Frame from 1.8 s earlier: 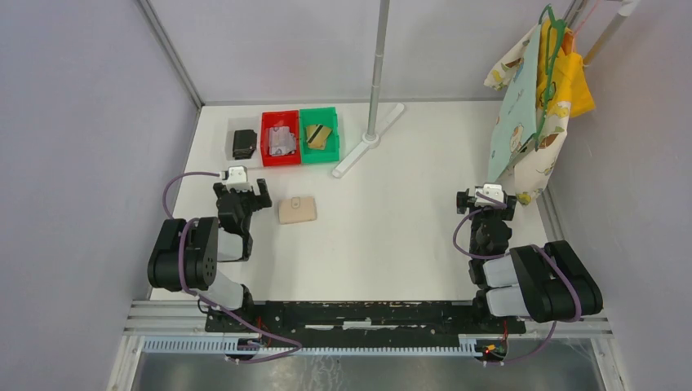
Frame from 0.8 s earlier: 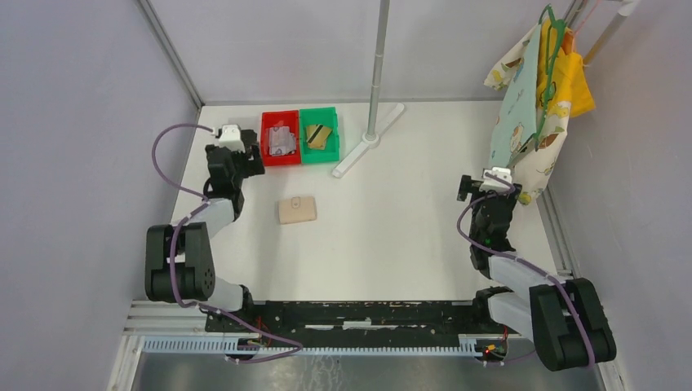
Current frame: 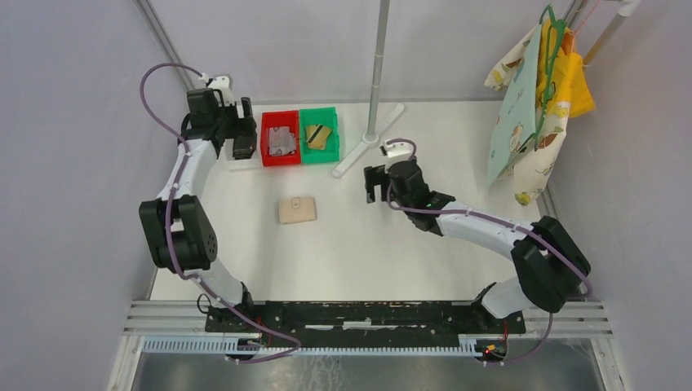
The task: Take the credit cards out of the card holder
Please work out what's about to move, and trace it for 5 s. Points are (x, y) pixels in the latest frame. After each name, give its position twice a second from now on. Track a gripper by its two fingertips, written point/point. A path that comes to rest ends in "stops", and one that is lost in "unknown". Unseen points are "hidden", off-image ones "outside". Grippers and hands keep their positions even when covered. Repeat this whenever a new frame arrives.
tan card holder: (297, 210) (297, 210) (297, 210) (297, 211) (304, 234) (337, 256) (360, 263) stops
white bin with black cards: (243, 140) (243, 140) (243, 142) (237, 158) (221, 182) (225, 200) (247, 203) (272, 201) (292, 195) (300, 195) (302, 195)
red bin with grey cards: (281, 138) (281, 138) (280, 139) (275, 154) (260, 176) (266, 197) (289, 203) (314, 201) (335, 197) (342, 197) (344, 198)
green bin with gold cards: (319, 135) (319, 135) (318, 136) (314, 149) (302, 170) (309, 197) (332, 205) (356, 201) (377, 200) (385, 201) (387, 202)
robot's left gripper: (228, 126)/(255, 124) (252, 118)/(266, 117) (258, 132)/(266, 131) (254, 147)/(260, 146) (237, 167)/(244, 166) (241, 190)/(248, 190) (272, 198)/(279, 198) (291, 190)/(298, 189) (316, 186)/(323, 186) (319, 194)/(342, 193) (277, 171)/(301, 178)
robot's right gripper: (368, 184)/(396, 176) (320, 202)/(346, 187) (295, 203)/(318, 186) (289, 214)/(309, 195) (298, 233)/(312, 215) (341, 257)/(352, 243) (365, 268)/(383, 248) (369, 249)/(392, 232) (372, 235)/(396, 222) (367, 258)/(391, 243) (368, 267)/(382, 260)

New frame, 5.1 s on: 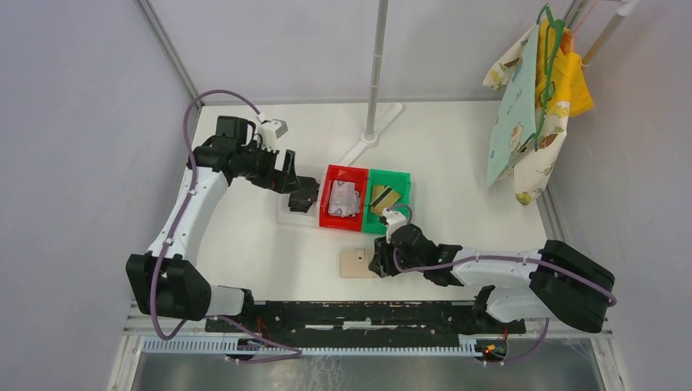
tan card holder: (359, 264) (353, 265) (345, 248) (326, 221) (328, 204) (327, 181) (326, 164) (322, 157) (319, 162) (322, 173) (324, 204)
robot's left gripper: (276, 179)/(299, 188) (284, 201)/(302, 213) (302, 217)/(309, 235) (312, 229)/(312, 246) (313, 207)/(310, 222) (296, 167)/(308, 176) (302, 169)/(312, 172) (309, 167)/(315, 166) (310, 158)/(310, 157) (309, 168)/(309, 168) (314, 203)/(314, 203)
robot's right gripper: (370, 266)/(378, 262) (368, 261)/(368, 261) (353, 246)/(353, 246) (335, 221)/(335, 221) (339, 206)/(339, 206) (347, 184)/(347, 184) (346, 165)/(346, 165) (336, 157)/(336, 157) (338, 162)/(338, 162) (337, 175)/(356, 157) (330, 204)/(335, 179)

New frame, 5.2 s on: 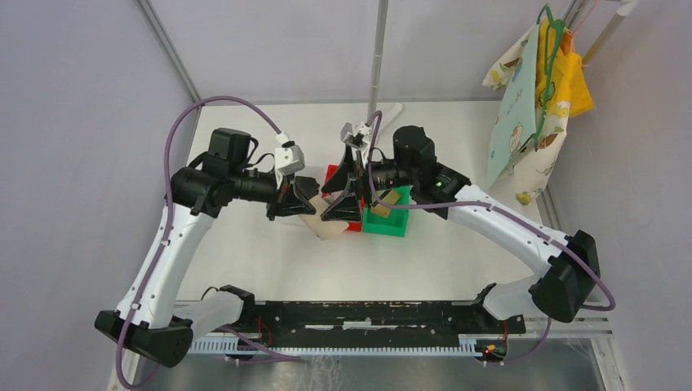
tan card holder: (324, 218) (333, 212) (340, 205) (338, 188) (328, 176) (314, 172) (310, 175) (309, 175) (308, 174) (310, 173) (318, 171)
robot's left gripper: (316, 208)/(316, 208) (316, 196)/(318, 222) (320, 188)/(330, 208) (331, 188)/(336, 192) (328, 189)/(329, 189) (311, 180)/(311, 180) (311, 183)/(312, 183) (310, 183)/(311, 183) (310, 182)/(310, 182) (311, 180)/(311, 180) (318, 175)/(319, 175)
robot's right gripper: (322, 216)/(323, 191) (318, 207)/(318, 206) (341, 193)/(341, 193) (343, 169)/(343, 169) (332, 158)/(354, 145) (324, 179)/(346, 171) (313, 170)/(334, 164) (316, 169)/(328, 166) (315, 166)/(320, 166) (319, 164)/(319, 164) (358, 174)/(358, 174)

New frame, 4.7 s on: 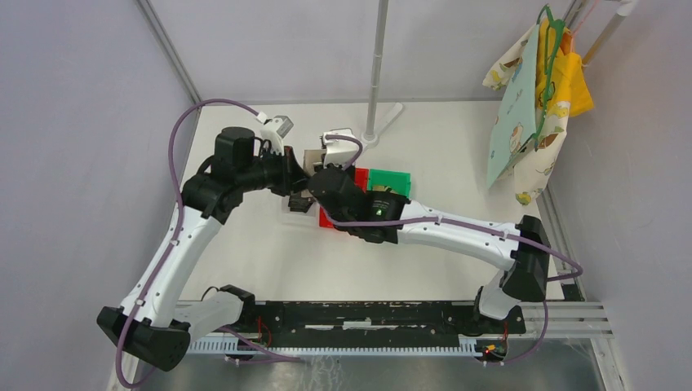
tan card holder: (313, 173) (323, 169) (331, 178) (333, 181) (335, 184) (354, 209) (338, 205) (327, 206) (317, 208) stops
robot's left gripper: (314, 181)/(315, 181) (320, 176)/(320, 176) (327, 189)/(327, 190) (327, 191)/(327, 191) (327, 192)/(329, 196) (319, 194)/(326, 214) (308, 214)/(318, 238) (314, 207)/(324, 231) (313, 206)/(320, 218) (316, 212)/(322, 240) (308, 203)/(322, 227)
robot's right gripper: (330, 164)/(330, 164) (359, 177)/(376, 174) (356, 201)/(369, 178) (353, 207)/(361, 181) (357, 185)/(357, 185) (344, 197)/(344, 197) (337, 185)/(337, 185) (320, 185)/(320, 185) stops

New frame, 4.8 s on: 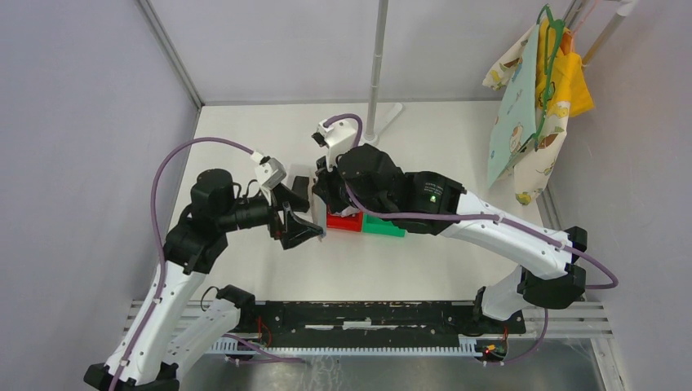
tan card holder: (319, 207) (315, 209) (310, 215) (313, 208) (330, 196) stops
robot's left gripper: (310, 203)/(323, 228) (306, 202)/(321, 226) (309, 201)/(323, 220) (314, 206)/(314, 206) (335, 197)/(335, 197) (335, 200)/(335, 200) (333, 202)/(333, 202) (333, 203)/(333, 203) (332, 205)/(332, 205) (332, 203)/(332, 204) (314, 174)/(321, 200)
robot's right gripper: (315, 186)/(315, 186) (309, 187)/(309, 187) (305, 187)/(305, 187) (309, 190)/(333, 172) (362, 228)/(376, 197) (355, 242)/(359, 210) (351, 240)/(352, 217) (346, 232)/(347, 218) (337, 219)/(338, 200) (334, 206)/(334, 203) (338, 196)/(338, 196)

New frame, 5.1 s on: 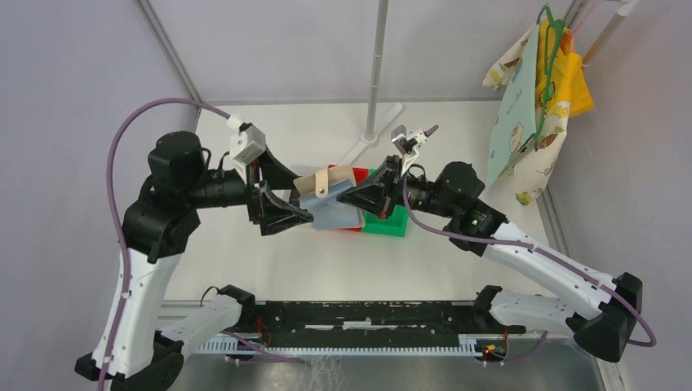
tan card holder: (329, 198) (325, 194) (323, 195) (331, 190) (338, 186) (337, 184) (335, 182) (334, 185) (333, 183) (330, 182) (326, 180)
robot's left gripper: (309, 184)/(314, 215) (303, 193)/(309, 219) (311, 198)/(311, 200) (322, 189)/(322, 189) (326, 192)/(326, 192) (325, 191)/(325, 191) (325, 193)/(325, 193) (324, 197)/(324, 197) (323, 197)/(323, 201) (301, 183)/(311, 221) (286, 184)/(306, 216)
robot's right gripper: (339, 193)/(339, 193) (335, 194)/(335, 194) (331, 196)/(331, 195) (343, 217)/(342, 200) (356, 221)/(357, 208) (361, 220)/(362, 207) (358, 207)/(360, 200) (348, 209)/(350, 194) (346, 191)/(346, 189) (342, 167)/(342, 167) (337, 173)/(337, 173)

